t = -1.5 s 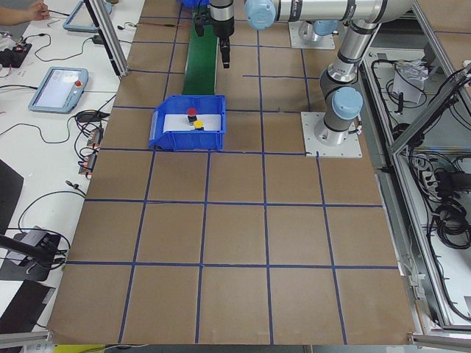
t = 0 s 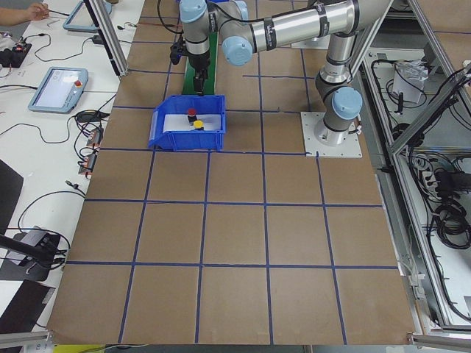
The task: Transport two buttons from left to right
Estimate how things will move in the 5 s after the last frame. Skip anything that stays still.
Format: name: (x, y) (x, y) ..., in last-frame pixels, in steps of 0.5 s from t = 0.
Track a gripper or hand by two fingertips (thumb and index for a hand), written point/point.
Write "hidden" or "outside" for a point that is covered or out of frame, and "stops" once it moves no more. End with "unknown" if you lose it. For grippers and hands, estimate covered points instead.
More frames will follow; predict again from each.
yellow push button: (199, 127) (199, 127) (199, 127) (199, 127) (199, 127) (199, 127) (199, 125) (199, 124) (198, 116) (198, 101) (198, 91)
human hand: (47, 8)/(49, 12) (47, 8)/(49, 12) (47, 9)/(49, 12) (47, 9)/(49, 11) (33, 24)/(35, 26) (21, 37)/(23, 40) stops
robot's left gripper: (202, 95)/(206, 79) (192, 106)/(204, 92) (189, 116)/(206, 107) (185, 124)/(202, 114) (188, 127)/(202, 115) (190, 128)/(203, 118) (193, 130)/(201, 122) (195, 131)/(200, 126) (194, 121)/(199, 117) (193, 101)/(196, 96) (195, 84)/(197, 78)

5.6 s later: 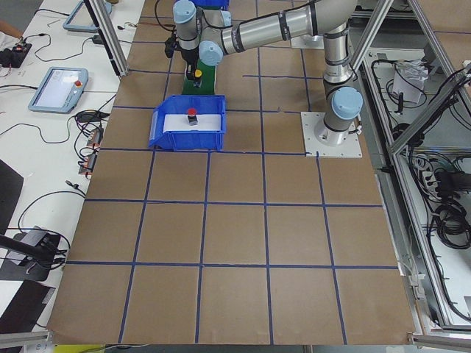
robot's left gripper: (192, 82)/(193, 77) (192, 86)/(193, 81) (193, 86)/(194, 78) (188, 85)/(189, 72) (183, 102)/(185, 87) (187, 117)/(191, 101) (193, 121)/(192, 105) (194, 123)/(188, 108) (195, 124)/(189, 111) (197, 124)/(192, 114) (194, 119)/(191, 113)
robot's right gripper: outside outside outside outside outside outside outside outside (211, 0)/outside (210, 3)/outside (209, 9)/(194, 5)

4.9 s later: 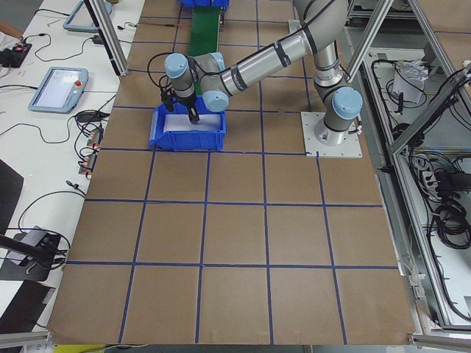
red push button: (193, 115) (194, 105) (196, 94) (197, 86) (196, 85) (194, 84) (193, 83) (193, 82) (193, 80) (193, 78) (194, 76)
human hand: (21, 37)/(23, 40) (21, 37)/(23, 40) (21, 37)/(23, 40) (20, 37)/(23, 39) (20, 37)/(23, 38) (19, 37)/(23, 36) (22, 33)/(26, 31) (25, 28)/(31, 25) (24, 31)/(30, 27) (22, 34)/(29, 28) (21, 35)/(29, 29)
robot's left gripper: (195, 120)/(192, 114) (194, 116)/(192, 110) (195, 105)/(196, 98) (197, 87)/(201, 82) (194, 82)/(201, 79) (190, 84)/(198, 83) (189, 86)/(196, 86) (183, 84)/(201, 82) (185, 79)/(203, 75) (202, 84)/(213, 71) (220, 71)/(221, 55)
robot's right gripper: (209, 8)/(194, 3) (211, 12)/(196, 10) stops

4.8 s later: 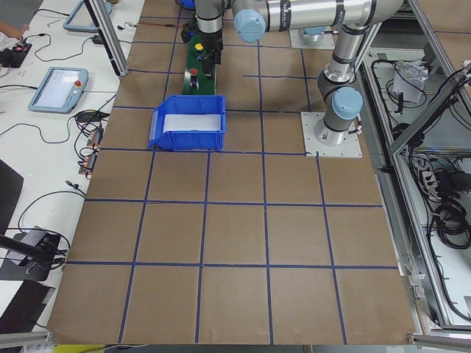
yellow push button: (199, 51) (199, 50) (200, 48) (200, 47) (200, 45) (200, 44) (200, 43) (200, 41) (201, 40) stops
red push button: (194, 76) (194, 75) (194, 73) (194, 71) (195, 70) (195, 68) (195, 66) (195, 64) (196, 63) stops
robot's left gripper: (214, 78)/(219, 63) (221, 70)/(222, 54) (217, 72)/(217, 56) (214, 68)/(215, 52) (227, 63)/(227, 47) (227, 57)/(225, 42) (222, 58)/(222, 42) (221, 56)/(221, 41) (219, 61)/(220, 45) (218, 60)/(218, 45) (211, 61)/(211, 45)

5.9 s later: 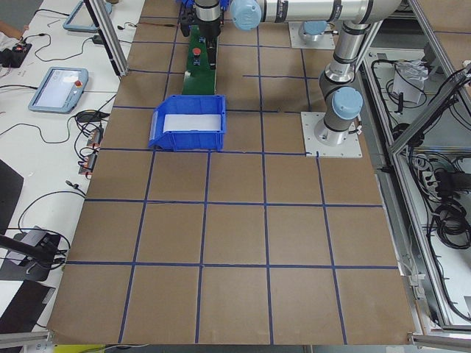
yellow push button: (202, 34) (202, 32) (202, 31) (202, 29) (202, 27) (202, 26) (202, 25) (202, 23) (203, 22) stops
red push button: (197, 57) (197, 55) (197, 53) (197, 51) (197, 49) (198, 48) (198, 46) (198, 45) (198, 43) stops
robot's left gripper: (213, 70)/(213, 54) (216, 65)/(215, 50) (221, 64)/(221, 49) (218, 63)/(218, 47) (219, 61)/(219, 45) (219, 60)/(219, 45) (221, 59)/(220, 44) stops

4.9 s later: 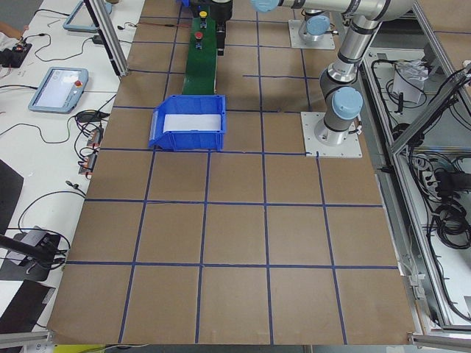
red push button: (199, 40) (199, 38) (199, 37) (199, 35) (199, 34) (199, 32) (199, 31) (199, 29) (200, 27) stops
robot's right gripper: (211, 18)/(195, 17) (210, 18)/(195, 17) (206, 19)/(200, 18) (201, 9)/(195, 8) outside outside outside outside outside outside outside

